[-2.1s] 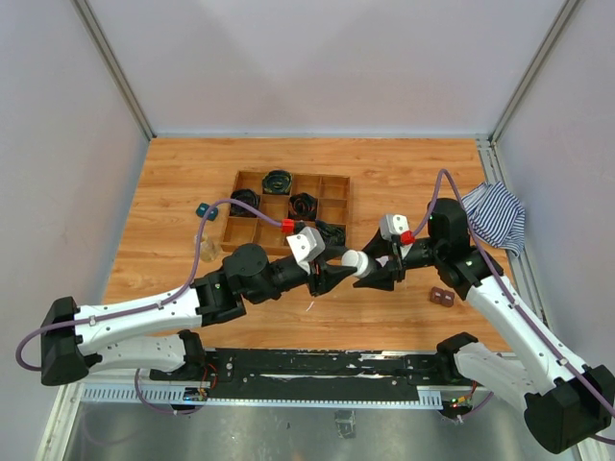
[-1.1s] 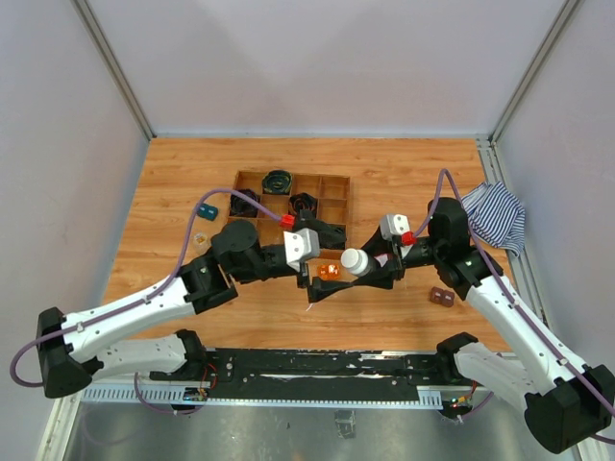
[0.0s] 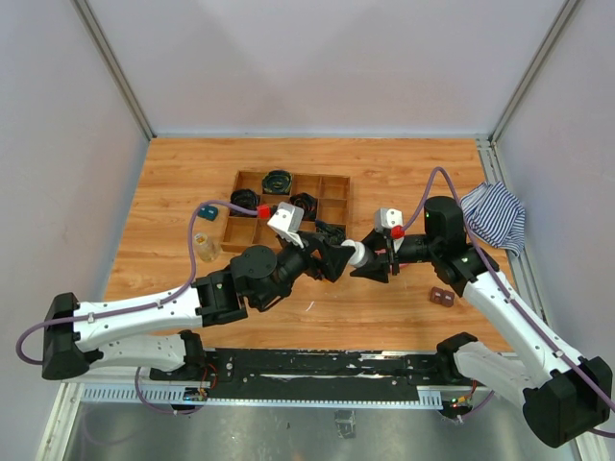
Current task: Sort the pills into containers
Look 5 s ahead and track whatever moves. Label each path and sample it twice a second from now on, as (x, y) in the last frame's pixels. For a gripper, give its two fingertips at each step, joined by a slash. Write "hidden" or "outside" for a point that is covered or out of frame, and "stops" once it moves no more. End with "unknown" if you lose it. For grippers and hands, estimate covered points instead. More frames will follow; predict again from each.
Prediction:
robot's left gripper: (327, 235)/(354, 246) (339, 239)/(359, 247) (344, 242)/(357, 247) (345, 243)/(357, 249) (344, 243)/(359, 251) (346, 245)/(356, 251) (349, 252)/(354, 266) (349, 249)/(352, 286) (324, 244)/(333, 281) (328, 247)/(348, 263) (331, 241)/(358, 253)

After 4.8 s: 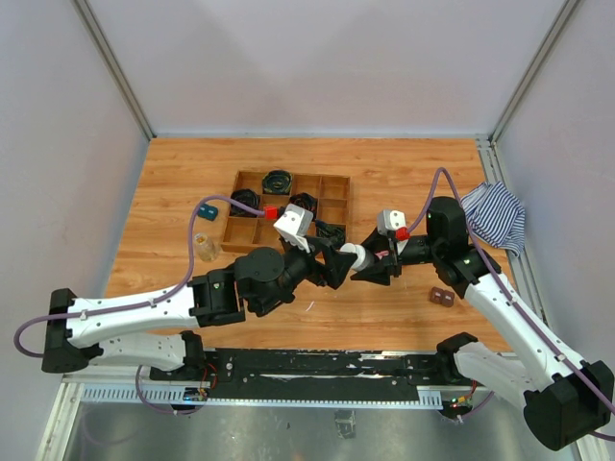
robot's left gripper: (329, 240)/(356, 253) (338, 244)/(358, 254) (347, 251)/(359, 259) (350, 255)/(356, 269) (340, 256)/(347, 297) (325, 258)/(337, 283) (333, 247)/(362, 260) (338, 245)/(360, 254) (347, 246)/(356, 254) (352, 247)/(354, 261) (338, 227)/(345, 268)

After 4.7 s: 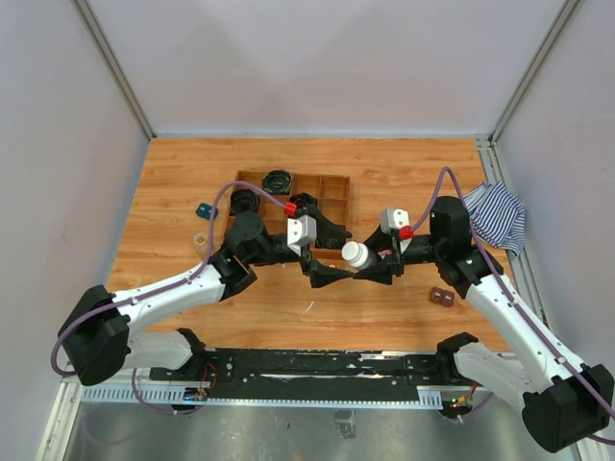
robot's left gripper: (351, 235)/(354, 273) (330, 235)/(337, 272) (330, 250)/(341, 277) (337, 241)/(361, 259) (345, 243)/(360, 252) (349, 245)/(358, 255) (351, 238)/(354, 265) (330, 223)/(337, 262) (333, 243)/(358, 260) (340, 241)/(360, 253) (347, 245)/(357, 252)

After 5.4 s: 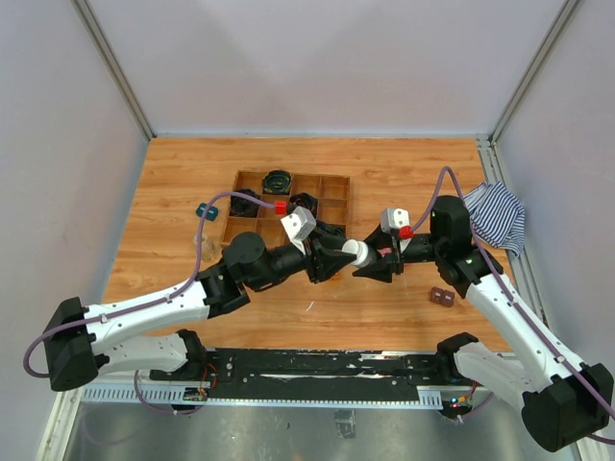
dark pill bottle with white cap: (361, 255) (363, 255) (363, 255) (363, 255) (363, 256) (359, 256) (344, 257) (269, 262) (242, 272) (238, 275) (237, 276)
robot's left gripper: (350, 245)/(357, 256) (354, 236)/(358, 274) (328, 237)/(343, 269) (338, 239)/(365, 262) (347, 237)/(369, 253) (359, 244)/(369, 253) (345, 243)/(355, 252) (261, 249)/(273, 249) (226, 262)/(237, 257) (230, 249)/(259, 242) (310, 232)/(328, 241)
robot's right gripper: (352, 271)/(351, 251) (353, 272)/(352, 252) (353, 272)/(352, 251) (353, 272)/(351, 251) (353, 272)/(351, 251) (353, 272)/(351, 251) (353, 282)/(350, 244) (361, 269)/(364, 233) (364, 259)/(371, 226) (378, 240)/(392, 214) (404, 244)/(419, 229)

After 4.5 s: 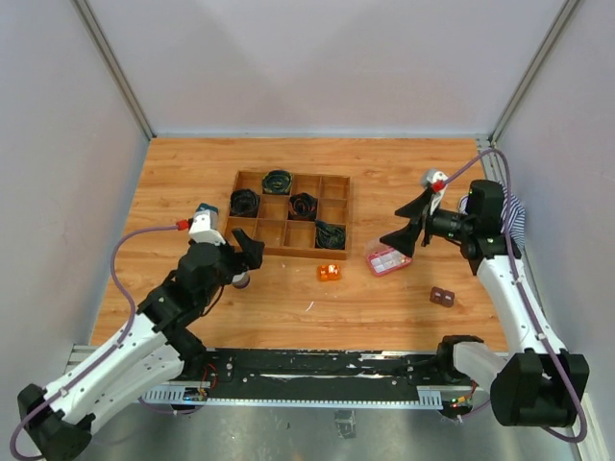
robot's left gripper: (235, 246)/(262, 241) (315, 228)/(332, 236) (359, 215)/(370, 218) (371, 214)/(379, 216) (373, 221)/(379, 222) (377, 229)/(383, 230) (381, 233)/(387, 235) (385, 240)/(390, 242) (382, 247)/(387, 249) (387, 251)/(390, 252) (383, 257)/(386, 258)
robot's right gripper: (381, 238)/(395, 213) (405, 247)/(420, 232) (417, 265)/(421, 264) (414, 270)/(415, 270) (412, 271)/(413, 271) (409, 271)/(410, 271) (408, 271)/(409, 271) (408, 271)/(409, 271) (412, 267)/(413, 267) (401, 245)/(402, 244) (399, 248)/(400, 247)

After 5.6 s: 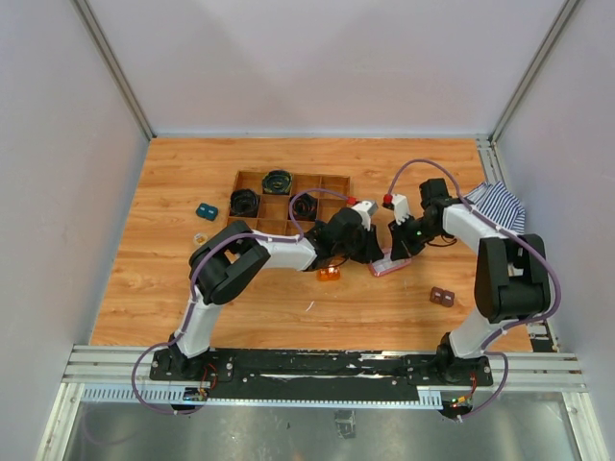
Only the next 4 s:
robot's left gripper: (381, 255)/(384, 256) (381, 253)/(388, 257) (325, 226)/(347, 246) (277, 192)/(304, 212) (258, 183)/(284, 206) stops
robot's right gripper: (393, 259)/(394, 257) (398, 246)/(403, 240) (416, 234)/(441, 207) (437, 191)/(476, 167) (439, 190)/(480, 164) (444, 184)/(489, 162) (446, 185)/(492, 164) stops

